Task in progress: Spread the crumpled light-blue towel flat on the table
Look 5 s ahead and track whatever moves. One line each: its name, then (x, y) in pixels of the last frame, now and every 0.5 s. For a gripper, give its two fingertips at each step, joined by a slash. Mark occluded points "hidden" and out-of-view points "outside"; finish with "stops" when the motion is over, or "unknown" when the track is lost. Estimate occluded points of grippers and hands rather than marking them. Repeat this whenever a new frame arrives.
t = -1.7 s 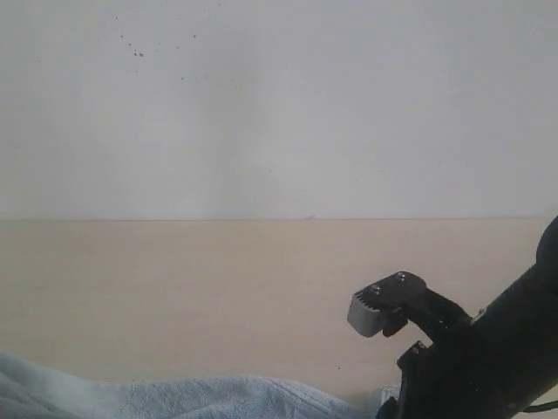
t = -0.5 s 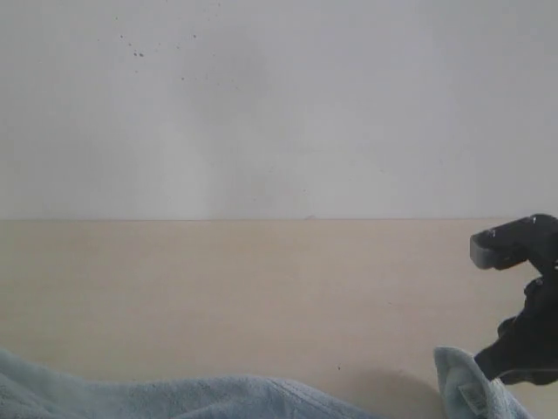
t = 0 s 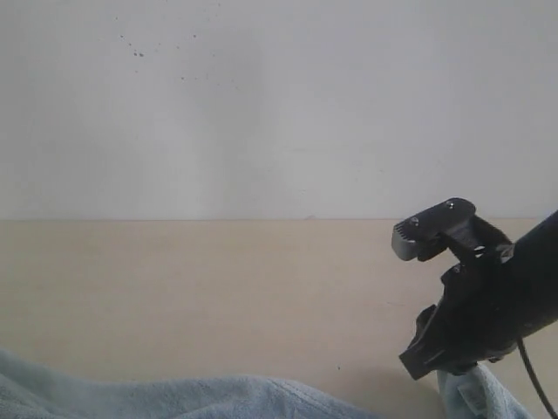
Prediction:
light-blue towel: (228, 401) (227, 401) (227, 402) (226, 402) (225, 402) (258, 369) (292, 336) (287, 361) (294, 371) (301, 369) (301, 362)
robot's right gripper: (410, 361)/(436, 342) (437, 396)/(461, 373) (429, 370)/(464, 341) (425, 408)/(459, 379) (435, 389)/(436, 388) (473, 299)/(475, 298) outside outside outside (514, 238)/(516, 237) (535, 208)/(536, 208)

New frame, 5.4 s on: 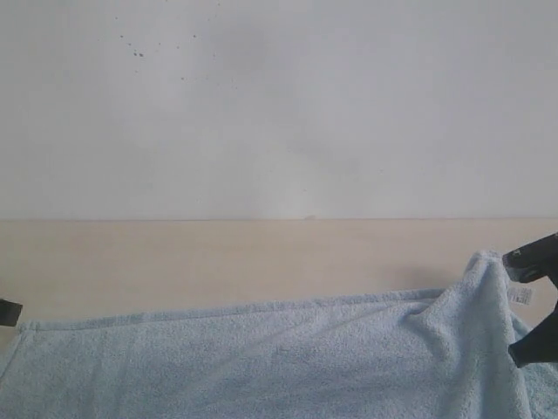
light-blue towel: (301, 362) (301, 362) (297, 364) (288, 367) (288, 367) (288, 367) (287, 365) (285, 363) (284, 354) stops
robot's left gripper: outside outside/(2, 303) outside/(4, 301) outside/(5, 301) outside/(10, 303) (40, 351)/(44, 351) (59, 340)/(62, 340) (70, 333)/(73, 333) (48, 319)/(51, 319) (29, 259)/(32, 260) outside
robot's right gripper: outside outside outside outside (546, 353)/(546, 353) (512, 293)/(513, 293) (490, 325)/(491, 325) (470, 316)/(470, 316) (455, 285)/(456, 285) (473, 212)/(474, 212) (519, 166)/(519, 166)

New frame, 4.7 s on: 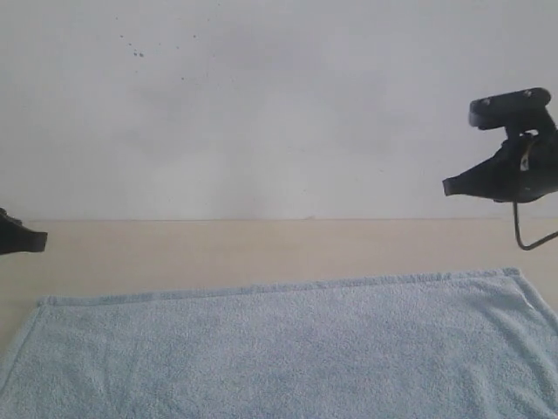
robot's left gripper: (10, 227)/(13, 227) outside outside stops
robot's right gripper: (488, 183)/(489, 183) (551, 163)/(551, 163) outside outside outside outside outside outside stops

